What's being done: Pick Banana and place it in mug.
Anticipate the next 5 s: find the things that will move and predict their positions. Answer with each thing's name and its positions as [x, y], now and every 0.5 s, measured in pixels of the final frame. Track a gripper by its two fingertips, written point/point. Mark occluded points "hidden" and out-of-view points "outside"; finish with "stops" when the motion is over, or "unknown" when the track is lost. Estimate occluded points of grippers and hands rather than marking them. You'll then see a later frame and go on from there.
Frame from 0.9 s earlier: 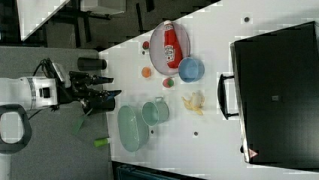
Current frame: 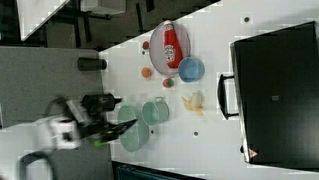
peeled toy banana: [194, 102] [194, 102] [194, 102] [195, 104] [195, 104] [175, 104] [155, 108] [139, 115] [123, 122] [126, 121] [138, 118]
robot gripper: [123, 99]/[137, 120] [149, 97]/[162, 115] [175, 95]/[187, 110] [190, 97]/[201, 111] [190, 100]/[198, 107] [170, 100]/[177, 106] [150, 103]/[158, 110] [134, 110]/[142, 116] [118, 118]/[126, 123] [122, 116]/[130, 124] [134, 111]/[141, 122]

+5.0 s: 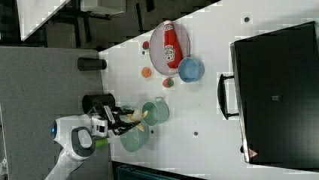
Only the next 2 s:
peeled toy banana: [137, 118] [153, 116] stops
robot gripper: [135, 111]/[141, 122] [130, 110]/[138, 126] [120, 107]/[130, 127] [110, 105]/[122, 128] [102, 103]/[115, 128]

